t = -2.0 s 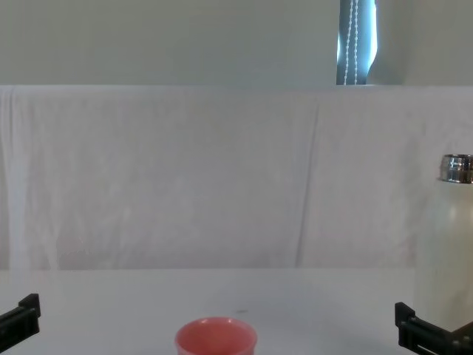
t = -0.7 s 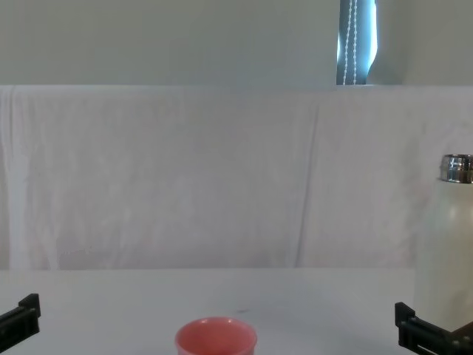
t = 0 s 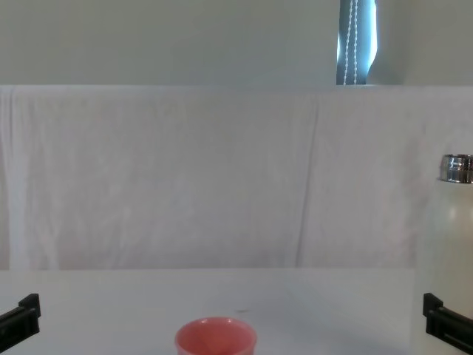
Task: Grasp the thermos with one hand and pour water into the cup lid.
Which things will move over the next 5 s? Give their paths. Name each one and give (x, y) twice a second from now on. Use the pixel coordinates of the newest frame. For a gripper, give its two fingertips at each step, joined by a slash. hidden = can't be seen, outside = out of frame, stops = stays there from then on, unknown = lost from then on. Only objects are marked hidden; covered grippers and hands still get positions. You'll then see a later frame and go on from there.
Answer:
white thermos: (451, 271) (451, 271) (451, 271) (449, 270) (449, 270) (449, 270) (449, 270) (447, 252) (444, 232) (433, 214) (421, 195)
robot's right gripper: (425, 289)/outside (431, 280)/outside (423, 271)/outside (416, 267)/outside (409, 261)/outside (411, 261)/outside (411, 261)/outside (410, 240)/outside (410, 220)/outside (409, 200)/outside (385, 196)/(445, 160)

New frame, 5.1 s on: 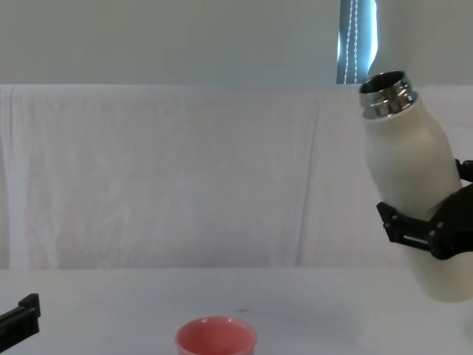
white thermos: (419, 192) (389, 199) (367, 219) (350, 249) (336, 274) (336, 275) (336, 271) (337, 272) (336, 271) stops
robot's right gripper: (379, 199)/(437, 160) (352, 220)/(402, 166) (335, 252)/(373, 186) (322, 283)/(350, 213) (309, 312)/(331, 241) (315, 313)/(334, 242) (313, 309)/(329, 237) (319, 307)/(331, 237) (314, 309)/(325, 238) (313, 311)/(322, 239) (313, 305)/(321, 233)

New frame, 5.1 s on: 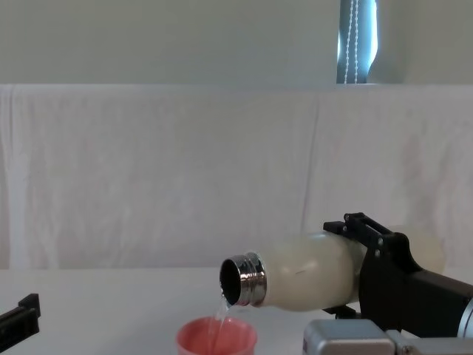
white thermos: (333, 268) (333, 264) (333, 265) (332, 266) (333, 265) (334, 263) (335, 260) (336, 255) (337, 251) (341, 244) (349, 236)
robot's right gripper: (314, 304)/(322, 232) (315, 300)/(322, 229) (315, 300)/(322, 229) (314, 302)/(320, 231) (316, 302)/(321, 231) (318, 298)/(323, 227) (318, 296)/(322, 226) (319, 296)/(324, 225) (314, 295)/(326, 224) (313, 278)/(337, 209) (320, 265)/(353, 201)

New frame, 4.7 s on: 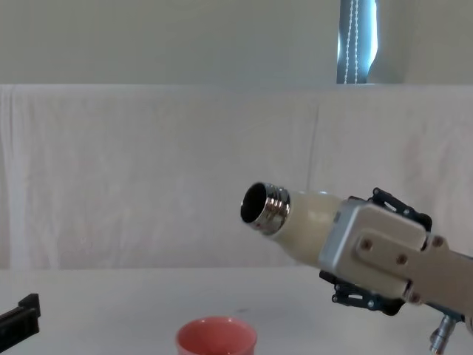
white thermos: (346, 237) (350, 234) (364, 232) (383, 233) (402, 234) (420, 244) (431, 251) (436, 259) (436, 262) (436, 265) (436, 267)
robot's right gripper: (317, 271)/(346, 204) (322, 262)/(357, 199) (328, 254)/(373, 200) (343, 245)/(394, 202) (358, 235)/(415, 203) (377, 238)/(437, 219) (393, 240)/(455, 231) (397, 248)/(458, 242) (397, 253)/(458, 246) stops

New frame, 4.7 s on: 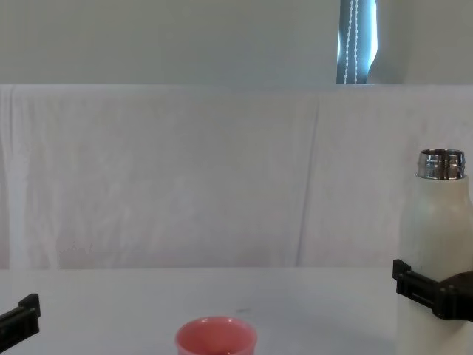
robot's right gripper: (398, 256)/(459, 248) (397, 256)/(460, 248) (397, 256)/(460, 248) (400, 254)/(464, 246) (409, 256)/(472, 247) (411, 266)/outside (420, 275)/outside (430, 279)/outside (432, 289)/outside (424, 307)/outside (388, 315)/(459, 298)

